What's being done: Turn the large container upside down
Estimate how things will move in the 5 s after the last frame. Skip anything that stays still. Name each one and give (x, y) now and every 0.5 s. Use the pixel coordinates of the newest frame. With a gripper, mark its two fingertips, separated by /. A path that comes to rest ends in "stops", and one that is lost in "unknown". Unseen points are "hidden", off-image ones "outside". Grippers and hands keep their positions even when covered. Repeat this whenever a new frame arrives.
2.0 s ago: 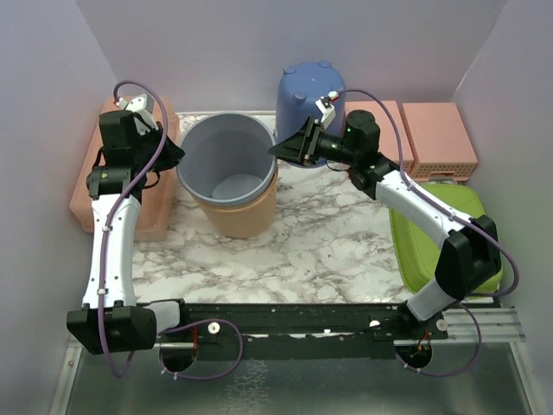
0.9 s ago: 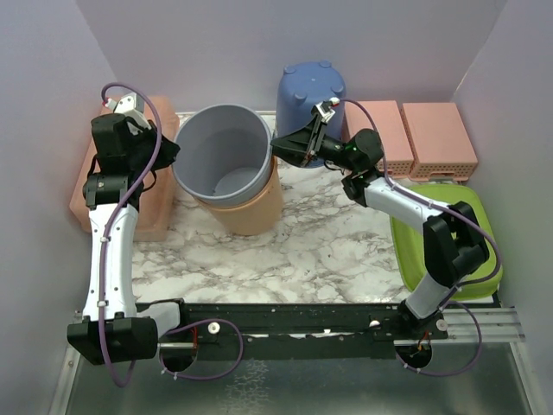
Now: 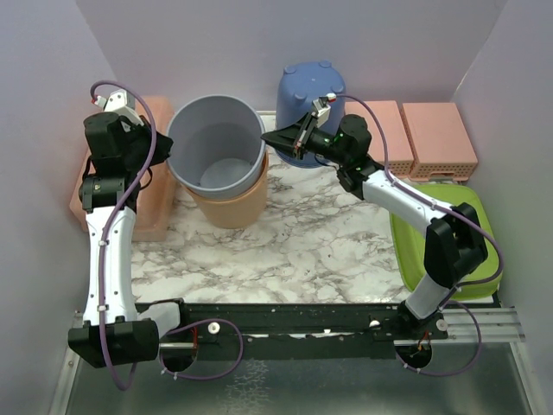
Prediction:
grey bucket: (220, 158) (218, 155) (218, 158) (218, 160) (221, 157) (217, 146) (211, 132) (210, 115) (224, 100) (266, 111) (300, 132)
orange capybara bucket: (227, 179) (227, 178) (229, 181) (231, 183) (237, 182) (231, 177) (225, 171) (225, 168) stops
robot's left gripper: (174, 139)/(174, 139) (163, 140)/(174, 137) (154, 153)/(180, 144) (147, 157)/(177, 146) (171, 157)/(176, 155) (165, 137)/(165, 137) (155, 125)/(155, 125) (147, 106)/(147, 106) (157, 84)/(157, 84) (202, 94)/(202, 94) (244, 126)/(244, 126)
robot's right gripper: (260, 140)/(260, 140) (257, 136)/(257, 137) (248, 141)/(248, 142) (252, 142)/(252, 142) (258, 141)/(258, 141) (259, 135)/(259, 138) (253, 126)/(253, 127) (253, 121)/(253, 121) (266, 122)/(266, 122) (294, 136)/(294, 136) (322, 153)/(324, 155)

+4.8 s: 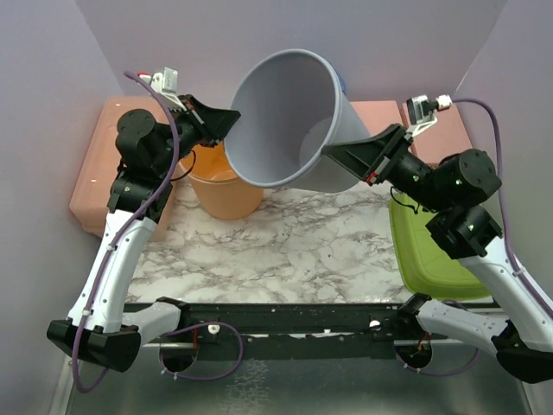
grey bucket: (299, 126) (301, 140) (303, 153) (306, 155) (309, 153) (320, 149) (330, 155) (331, 164) (325, 168) (322, 172) (320, 174)
robot's left gripper: (239, 112)/(239, 112) (252, 139)/(252, 139) (261, 147)/(262, 147) (265, 144)/(265, 144) (267, 142)/(267, 142) (267, 142)/(267, 142) (279, 159)/(279, 159) (276, 163)/(276, 163) (272, 169)/(272, 169) (266, 171)/(266, 171) (266, 178)/(283, 178)
robot's right gripper: (322, 142)/(322, 143) (328, 153)/(329, 157) (342, 160)/(344, 164) (346, 175)/(346, 176) (346, 171)/(348, 172) (349, 155)/(350, 156) (337, 149)/(337, 149) (339, 151)/(339, 153) (338, 155)/(339, 157) (336, 159)/(336, 159) (343, 156)/(343, 156)

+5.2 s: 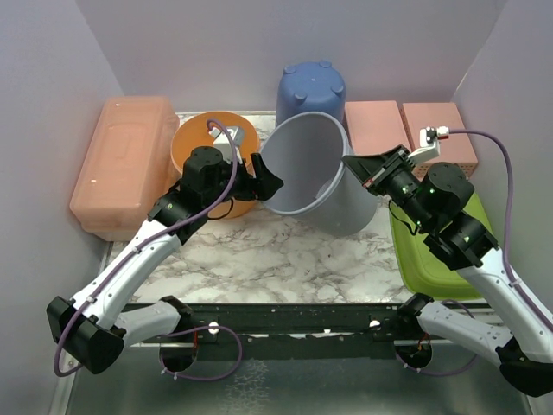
grey bucket: (320, 175) (322, 183) (328, 191) (336, 205) (308, 203) (299, 206) (299, 207) (299, 206) (305, 207) (315, 210) (316, 209)
robot's left gripper: (261, 180)/(283, 182) (252, 187)/(279, 191) (243, 186)/(272, 187) (234, 184)/(264, 184) (245, 176)/(274, 182) (257, 165)/(284, 174) (259, 172)/(285, 182) (254, 173)/(281, 183) (267, 181)/(271, 183) (270, 195)/(272, 196) (270, 200)/(272, 201)
robot's right gripper: (343, 159)/(343, 159) (345, 169)/(345, 169) (342, 173)/(342, 173) (340, 178)/(340, 178) (323, 200)/(324, 200) (322, 199)/(331, 201) (327, 210)/(337, 212) (326, 209)/(335, 211) (339, 207)/(352, 210) (372, 212)/(393, 223) (365, 214)/(383, 224)

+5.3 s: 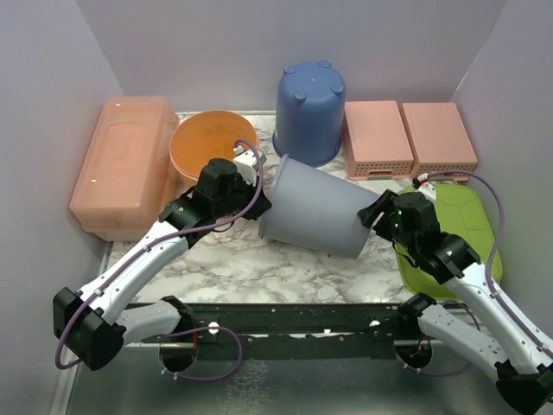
grey bucket: (316, 208) (312, 206) (317, 199) (316, 196) (307, 195) (295, 197) (293, 196) (293, 196) (292, 196) (292, 196) (296, 199)
robot's left gripper: (268, 203)/(270, 204) (263, 213)/(264, 214) (262, 224)/(264, 225) (273, 240)/(274, 240) (291, 243)/(291, 243) (292, 243)/(292, 243) (264, 223)/(277, 225) (244, 195)/(276, 204) (186, 179)/(221, 172) (169, 177)/(203, 165) (173, 176)/(193, 167)
robot's right gripper: (362, 212)/(379, 220) (358, 209)/(367, 212) (355, 191)/(362, 190) (339, 183)/(345, 181) (322, 191)/(329, 188) (316, 199)/(328, 194) (307, 184)/(331, 174) (318, 186)/(346, 180) (324, 185)/(351, 183) (324, 186)/(350, 188) (326, 191)/(353, 193)

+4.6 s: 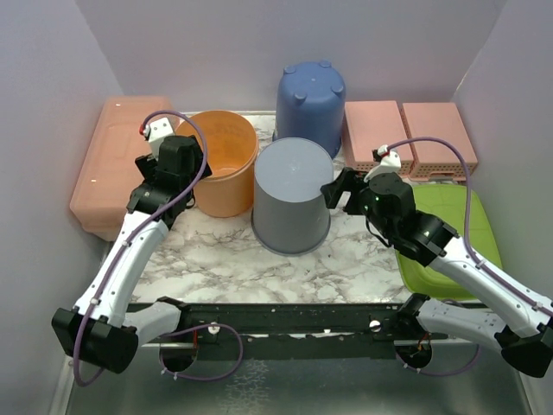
grey bucket: (292, 196) (298, 199) (302, 202) (296, 195) (266, 177) (235, 166) (214, 162) stops
orange capybara bucket: (216, 163) (220, 167) (220, 185) (214, 203) (213, 213) (219, 222) (226, 230) (235, 233) (270, 221) (299, 230) (302, 223)
robot's left gripper: (165, 175)/(197, 162) (177, 174)/(190, 168) (175, 182)/(176, 182) (164, 204)/(164, 204) (158, 208)/(158, 208) (172, 214)/(172, 214) (175, 215)/(175, 215) (189, 219)/(189, 219) (221, 215)/(221, 215) (253, 230)/(253, 230) (251, 230)/(251, 230)
robot's right gripper: (324, 188)/(351, 189) (326, 196)/(351, 198) (328, 198)/(351, 201) (321, 197)/(341, 205) (263, 160)/(285, 166) (258, 173)/(277, 174) (221, 144)/(241, 145) (266, 148)/(289, 144) (304, 186)/(327, 183) (319, 192)/(344, 192) (294, 202)/(316, 197)

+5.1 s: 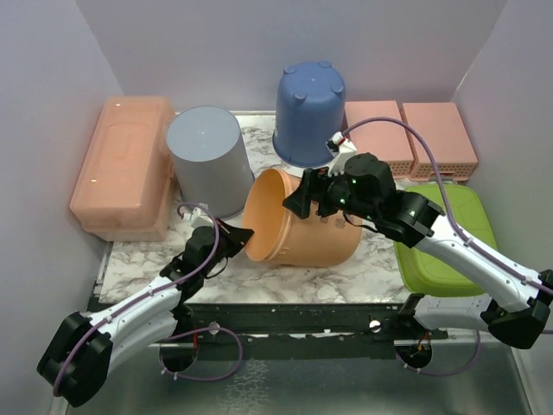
orange capybara bucket: (302, 220) (299, 219) (302, 221) (305, 223) (308, 226) (308, 226) (308, 229) (314, 236) (311, 232) (304, 234) (302, 235)
robot's left gripper: (251, 231)/(251, 231) (251, 233)/(251, 233) (251, 235)/(251, 235) (252, 235)/(252, 235) (247, 235)/(260, 228) (224, 223)/(239, 214) (240, 215)/(256, 211) (267, 220)/(282, 218) (275, 224)/(286, 224) (262, 222)/(286, 222) (255, 219)/(264, 219)
robot's right gripper: (284, 202)/(308, 196) (280, 194)/(289, 192) (269, 192)/(283, 190) (272, 193)/(282, 192) (268, 205)/(274, 203) (263, 209)/(271, 207) (269, 200)/(282, 199) (319, 188)/(339, 191) (358, 203)/(378, 211) (344, 209)/(360, 217) (340, 212)/(354, 219)

